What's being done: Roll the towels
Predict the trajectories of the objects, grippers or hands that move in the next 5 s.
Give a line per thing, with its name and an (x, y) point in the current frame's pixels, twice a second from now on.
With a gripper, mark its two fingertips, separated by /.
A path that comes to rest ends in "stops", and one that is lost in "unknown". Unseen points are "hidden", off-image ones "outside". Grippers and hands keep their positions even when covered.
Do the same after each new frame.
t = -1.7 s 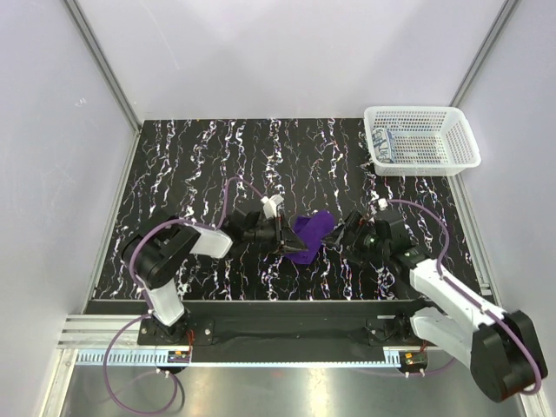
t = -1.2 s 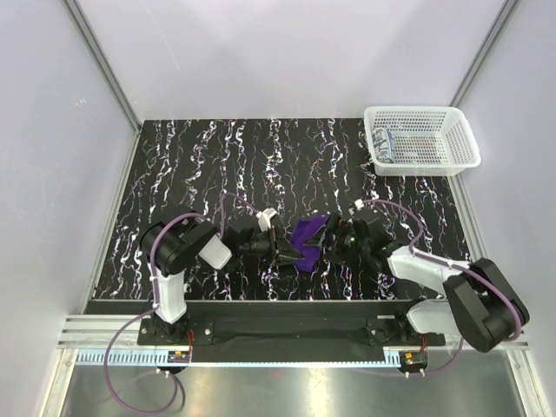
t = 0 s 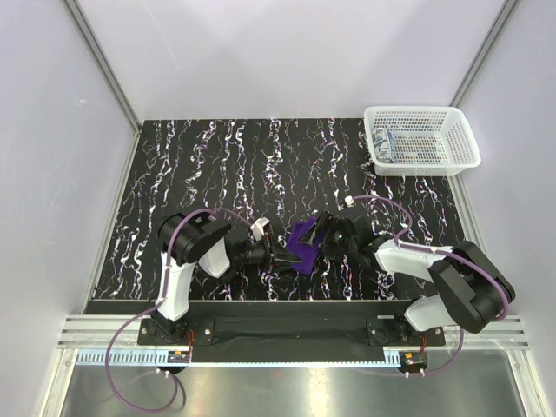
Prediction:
purple towel: (304, 246) (304, 246) (303, 246) (303, 246) (302, 245) (301, 245) (303, 242) (302, 239) (300, 237) (296, 236) (295, 236)
robot's left gripper: (300, 263)/(301, 261) (297, 264)/(301, 258) (287, 255)/(303, 255) (283, 254)/(304, 264) (296, 256)/(316, 275) (297, 259)/(305, 266) (297, 254)/(301, 258) (294, 251)/(299, 254) (292, 250)/(296, 251) stops
robot's right gripper: (300, 240)/(316, 250) (304, 244)/(309, 247) (305, 245)/(310, 248) (305, 247)/(310, 249) (302, 247)/(307, 250) (302, 247)/(308, 250) (301, 243)/(319, 252) (320, 221)/(343, 233) (323, 222)/(345, 234) (295, 235)/(315, 244) (294, 236)/(312, 244)

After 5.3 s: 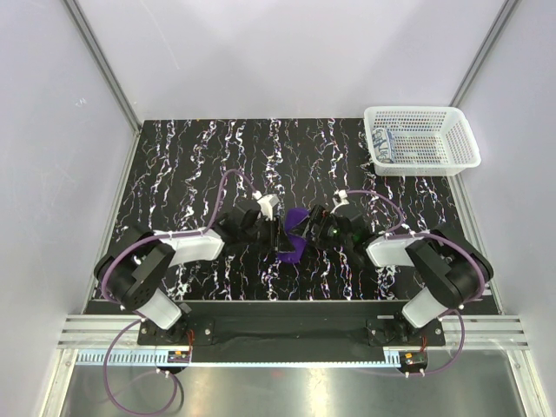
purple towel: (294, 235) (291, 235) (292, 228) (330, 172) (405, 105) (406, 123) (404, 142) (406, 146) (410, 146) stops
robot's left gripper: (287, 249)/(294, 249) (285, 249)/(290, 248) (283, 252)/(290, 251) (264, 247)/(282, 247) (254, 271)/(271, 271) (262, 266)/(278, 268) stops
robot's right gripper: (291, 231)/(307, 240) (283, 235)/(294, 242) (282, 240)/(287, 242) (318, 175)/(325, 178) (401, 103)/(406, 108) (406, 117)/(410, 122) (400, 144)/(403, 149) (399, 150)/(407, 157) (398, 148)/(415, 157) (409, 135)/(428, 146) (390, 114)/(411, 124)

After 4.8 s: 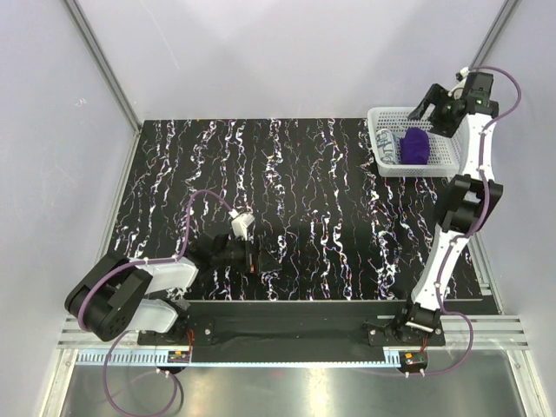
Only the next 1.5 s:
robot's left gripper: (265, 264)/(281, 266) (252, 260)/(272, 262) (198, 205)/(227, 201) (161, 214)/(190, 210)
robot's right gripper: (409, 118)/(428, 129) (324, 159)/(346, 158) (346, 199)/(370, 199) (381, 202)/(407, 209)

